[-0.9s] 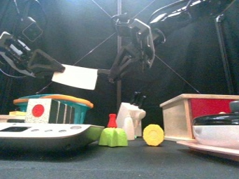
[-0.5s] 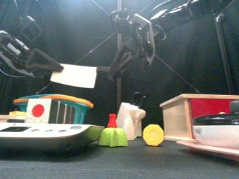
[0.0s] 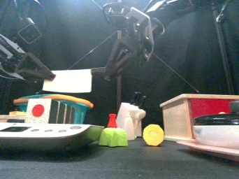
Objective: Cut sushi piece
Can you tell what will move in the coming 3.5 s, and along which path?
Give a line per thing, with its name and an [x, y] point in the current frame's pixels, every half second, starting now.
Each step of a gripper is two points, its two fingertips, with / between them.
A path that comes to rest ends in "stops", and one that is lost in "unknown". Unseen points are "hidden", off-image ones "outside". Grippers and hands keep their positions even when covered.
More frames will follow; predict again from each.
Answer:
toy cleaver with black handle: [72, 80] [67, 81] [66, 88] [65, 90] [64, 93] [64, 99] [63, 106] [63, 111]
left gripper: [55, 77]/[53, 78] [48, 77]/[46, 78] [47, 84]/[45, 86] [46, 87]/[44, 88] [45, 90]/[43, 91] [44, 95]/[41, 96] [42, 100]/[40, 101] [41, 104]/[38, 105]
right gripper: [106, 79]/[109, 80] [104, 80]/[107, 82] [103, 87]/[106, 88] [102, 90]/[106, 91] [102, 92]/[105, 93] [102, 98]/[106, 100] [103, 105]/[107, 106] [103, 110]/[108, 111]

